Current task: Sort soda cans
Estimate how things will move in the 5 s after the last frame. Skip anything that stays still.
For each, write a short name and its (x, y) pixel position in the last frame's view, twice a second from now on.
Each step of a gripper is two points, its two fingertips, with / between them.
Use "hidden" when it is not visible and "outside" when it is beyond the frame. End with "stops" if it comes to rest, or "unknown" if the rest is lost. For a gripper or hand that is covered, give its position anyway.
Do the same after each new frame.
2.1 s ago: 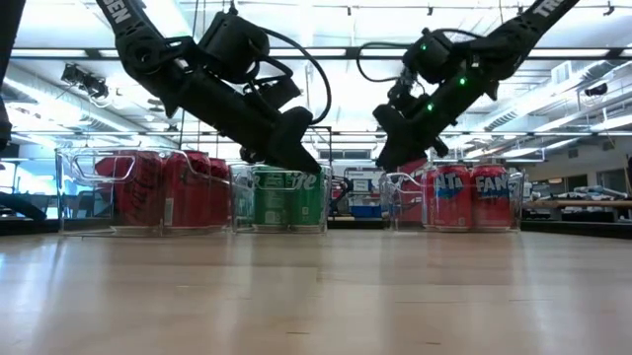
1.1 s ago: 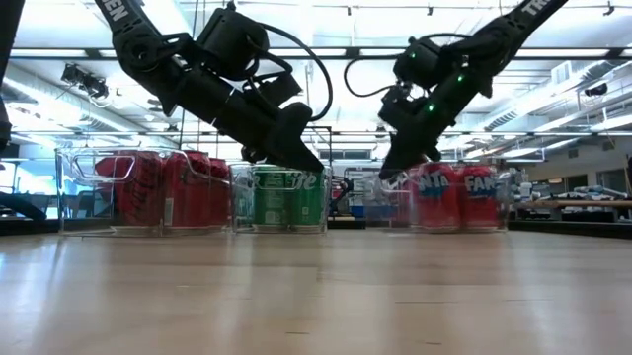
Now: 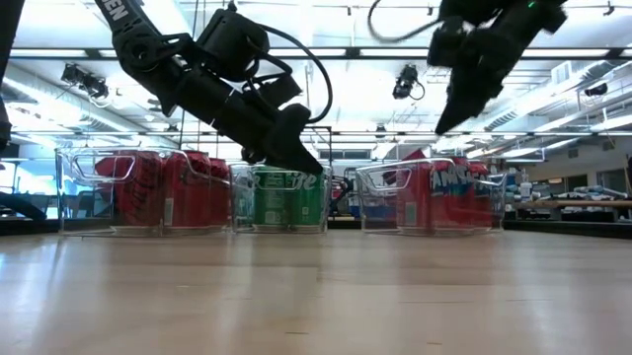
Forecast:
clear bin of Fanta cans: (430, 197) (430, 197) (420, 197) (393, 198) (376, 199) stops
clear bin of green Sprite cans: (279, 199) (282, 199) (282, 199) (282, 199) (272, 199) (266, 199) stops
clear bin of red Coca-Cola cans: (144, 192) (144, 192) (144, 192) (144, 192) (140, 192) (135, 192) (137, 193) (147, 195) (157, 197) stops
robot's left gripper: (322, 170)/(322, 170) (325, 169)/(325, 169) (325, 154)/(325, 154) (310, 135)/(310, 135) (244, 107)/(244, 107) (161, 147)/(161, 147) (140, 178)/(140, 178) (170, 171)/(170, 171) (208, 160)/(208, 160) (249, 135)/(249, 135) (249, 131)/(249, 131)
robot's right gripper: (437, 135)/(437, 135) (507, 170)/(507, 170) (494, 186)/(494, 186) (458, 202)/(458, 202) (420, 201)/(420, 201) (398, 193)/(398, 193) (403, 144)/(403, 144) (399, 126)/(399, 126) (389, 110)/(389, 110) (380, 109)/(380, 109) (437, 117)/(437, 117)

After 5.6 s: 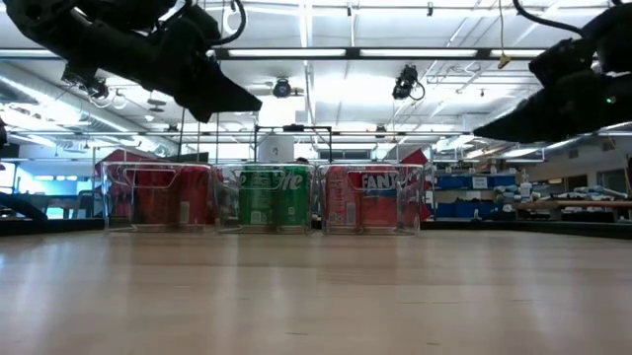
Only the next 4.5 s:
robot's left gripper: (261, 105)/(261, 105) (231, 89)/(231, 89) (192, 87)/(192, 87) (174, 104)/(174, 104) stops
robot's right gripper: (473, 132)/(473, 132) (484, 116)/(484, 116) (481, 122)/(481, 123) (479, 125)/(479, 125) (476, 143)/(476, 143) (481, 109)/(481, 109) (479, 117)/(479, 118) stops

